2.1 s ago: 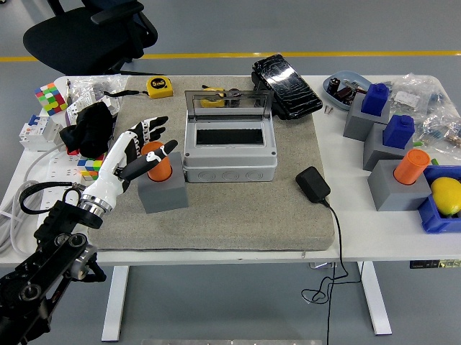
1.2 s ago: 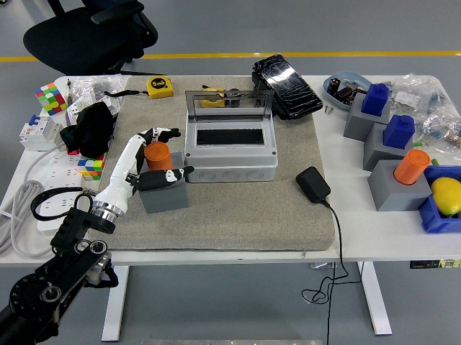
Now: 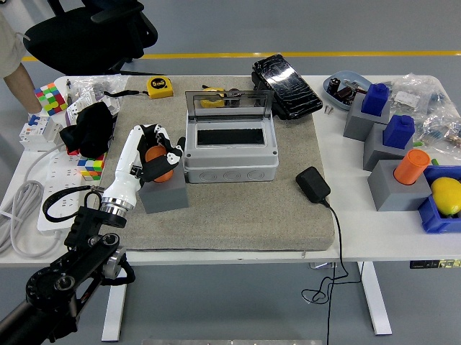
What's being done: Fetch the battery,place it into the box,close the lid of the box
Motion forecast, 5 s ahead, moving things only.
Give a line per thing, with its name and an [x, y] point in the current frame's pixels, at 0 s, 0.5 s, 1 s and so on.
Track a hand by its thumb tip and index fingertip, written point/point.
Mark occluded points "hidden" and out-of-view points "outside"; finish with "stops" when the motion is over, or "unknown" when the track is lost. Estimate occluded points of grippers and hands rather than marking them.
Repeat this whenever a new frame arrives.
orange cylindrical battery: [159, 164] [159, 164] [158, 165] [160, 162] [159, 162] [158, 162] [159, 162] [161, 162] [163, 159] [189, 144] [259, 130]
left robot hand: [183, 139]/[171, 150] [182, 135]/[170, 148] [184, 136]/[170, 148] [194, 148]/[179, 133] [194, 152]/[179, 123] [189, 153]/[170, 119] [194, 159]/[177, 129] [195, 157]/[180, 139] [190, 142]/[179, 149] [215, 143]/[210, 141] [286, 145]/[280, 119]
human hand on the left: outside outside [14, 86]/[17, 93] [7, 66]/[6, 73] [16, 57]/[18, 64] [9, 62]/[9, 69] [12, 63]/[12, 70] [12, 64]/[12, 70] [11, 65]/[12, 72] [16, 62]/[17, 69] [26, 52]/[26, 60]
human hand on the right: outside outside outside [157, 10]/[161, 14] [165, 19]/[170, 24] [155, 17]/[160, 22] [155, 14]/[159, 19] [153, 13]/[158, 18] [153, 15]/[158, 20] [157, 16]/[162, 21] [174, 19]/[178, 24]

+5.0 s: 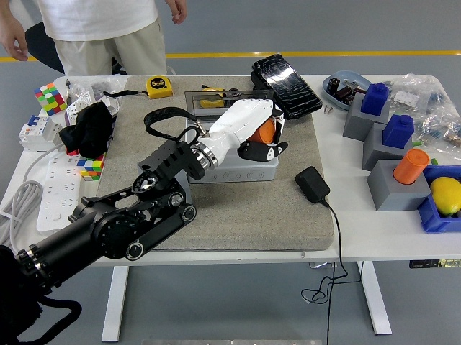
orange cylindrical battery: [259, 130] [233, 121] [230, 120] [229, 135] hidden hidden hidden hidden hidden hidden hidden
transparent box lid: [229, 104] [229, 104] [229, 104] [229, 104] [229, 102] [230, 104] [230, 106] [231, 125] [230, 132] stops
left robot hand: [286, 145]/[280, 119] [246, 141]/[251, 113] [246, 149]/[250, 109] [254, 151]/[264, 106] [279, 142]/[285, 90] [264, 114]/[256, 68] [269, 138]/[261, 90] [287, 160]/[279, 114] [279, 174]/[272, 131] [220, 101]/[204, 68] [109, 73]/[97, 60]
human hand on the left: [26, 52]/[26, 60] [32, 58]/[34, 64] [71, 30]/[71, 37] [111, 14]/[110, 20] [114, 14]/[112, 20] [119, 15]/[117, 21] [117, 19]/[116, 25] [119, 19]/[117, 26] [94, 25]/[96, 32] [10, 45]/[5, 51] outside
human hand on the right: [174, 19]/[178, 24] [186, 29]/[187, 40] [230, 78]/[255, 91] [254, 110]/[277, 129] [254, 109]/[277, 130] [254, 109]/[277, 130] [254, 110]/[277, 131] [256, 109]/[278, 130] [251, 108]/[277, 116] outside outside

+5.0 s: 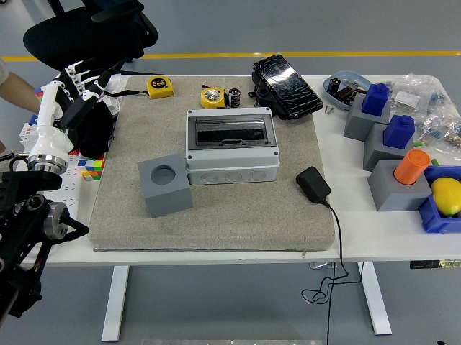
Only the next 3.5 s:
left robot hand: [109, 73]/[97, 60] [86, 72]/[72, 62] [89, 76]/[73, 66] [93, 80]/[76, 69] stops

